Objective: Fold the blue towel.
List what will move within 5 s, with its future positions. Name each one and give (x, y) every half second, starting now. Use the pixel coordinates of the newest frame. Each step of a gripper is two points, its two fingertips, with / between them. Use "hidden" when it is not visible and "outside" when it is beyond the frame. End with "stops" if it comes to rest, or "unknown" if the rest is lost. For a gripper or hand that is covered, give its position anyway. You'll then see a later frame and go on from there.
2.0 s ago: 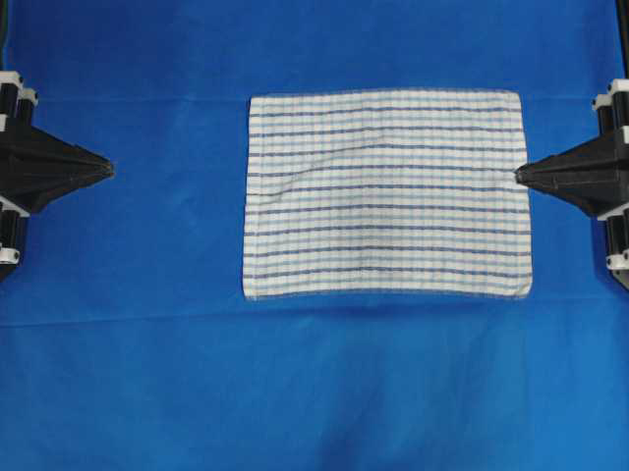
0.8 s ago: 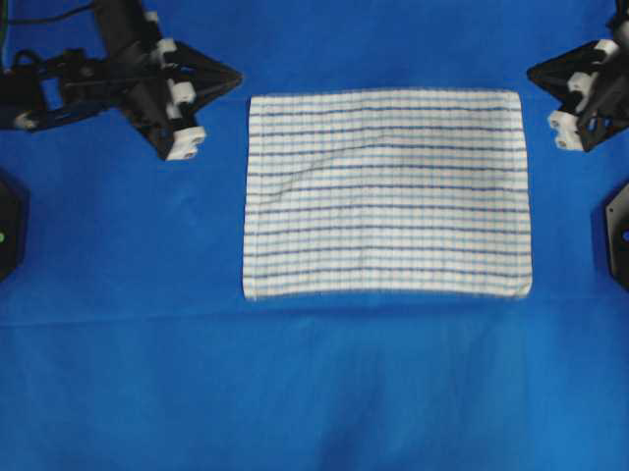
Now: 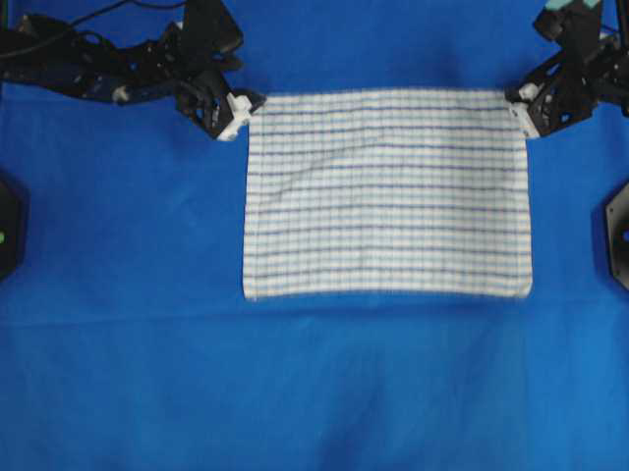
blue-striped white towel: (387, 193) (387, 192) (387, 191) (387, 188) (387, 200) (388, 222) (387, 236) stops
robot's left gripper: (244, 63)/(269, 103) (252, 76)/(267, 100) (260, 93)/(264, 98) (258, 78)/(261, 84) (264, 112)/(267, 119) (257, 198)/(257, 206) (248, 255)/(248, 263) (248, 260)/(248, 268) (246, 233)/(245, 283) (243, 162)/(250, 208) (254, 160)/(262, 204)
robot's right gripper: (500, 101)/(537, 71) (503, 105)/(534, 80) (507, 100)/(521, 88) (515, 83)/(529, 71) (509, 117)/(522, 104) (519, 198)/(528, 182) (526, 262)/(531, 245) (520, 273)/(526, 256) (510, 287)/(525, 236) (516, 208)/(544, 164) (508, 209)/(536, 165)

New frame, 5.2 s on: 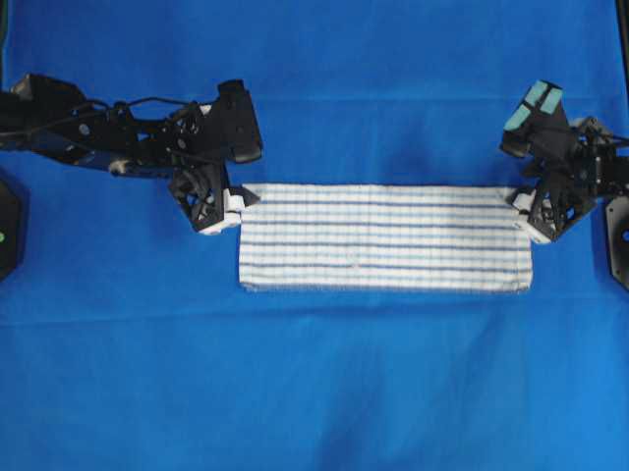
blue-striped white towel: (385, 238) (385, 220) (385, 201) (386, 182) (395, 175) (401, 159) (414, 166) (426, 178) (398, 190) (372, 199) (364, 200)
robot's left gripper: (251, 159)/(260, 202) (251, 185)/(253, 190) (246, 181)/(247, 187) (246, 165)/(247, 172) (280, 207)/(280, 214) (346, 276)/(345, 283) (419, 305)/(419, 313) (460, 313)/(459, 321) (391, 314)/(391, 321) (348, 314)/(348, 321) (343, 287)/(340, 342)
robot's right gripper: (504, 210)/(532, 166) (505, 198)/(514, 182) (504, 185)/(513, 169) (526, 159)/(535, 140) (510, 131)/(521, 112) (462, 51)/(475, 34) (412, 17)/outside (428, 20)/(442, 4) (373, 50)/(385, 34) (340, 64)/(351, 47) (332, 78)/(360, 32)

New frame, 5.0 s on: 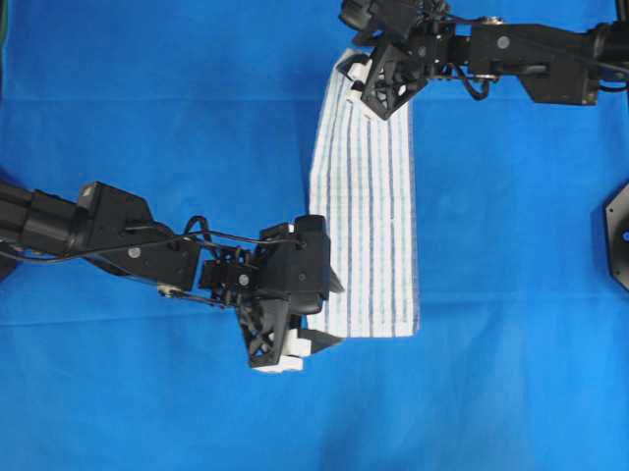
blue-striped white towel: (364, 200) (362, 198) (362, 198) (362, 198) (362, 198) (362, 198) (362, 198) (362, 198) (362, 188) (362, 189) (361, 223)
robot's left gripper: (343, 287)/(340, 342) (291, 207)/(291, 266) (219, 120)/(223, 185) (188, 109)/(194, 173) (255, 64)/(275, 126) (299, 41)/(326, 89) (315, 43)/(340, 85) (327, 70)/(330, 74) (334, 49)/(337, 54) (335, 57)/(337, 62) (331, 167)/(331, 173)
robot's right gripper: (332, 78)/(359, 32) (373, 85)/(398, 34) (445, 121)/(462, 64) (465, 140)/(479, 83) (443, 98)/(471, 46) (405, 82)/(437, 42) (390, 89)/(420, 52) (395, 83)/(406, 69) (399, 64)/(411, 49) (401, 74)/(412, 58) (408, 171)/(415, 153)

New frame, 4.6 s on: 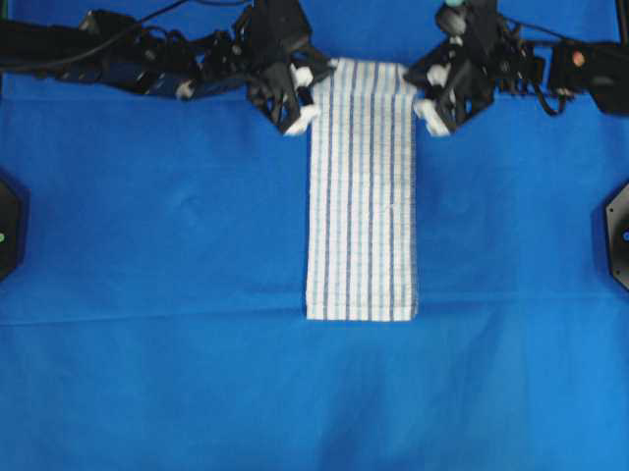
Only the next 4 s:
blue-striped white towel: (362, 190) (361, 229) (361, 242) (361, 248) stops
robot's left gripper: (333, 68)/(336, 74) (331, 188)/(332, 194) (328, 268)/(328, 275) (326, 279)/(326, 286) (324, 259)/(320, 306) (292, 247)/(284, 302) (192, 197)/(181, 261) (91, 145)/(87, 209) (87, 157)/(84, 214)
robot's right gripper: (402, 86)/(413, 71) (408, 189)/(414, 170) (410, 266)/(413, 245) (409, 280)/(412, 258) (406, 309)/(409, 256) (419, 312)/(418, 255) (498, 243)/(496, 175) (545, 207)/(549, 142) (534, 219)/(537, 159)

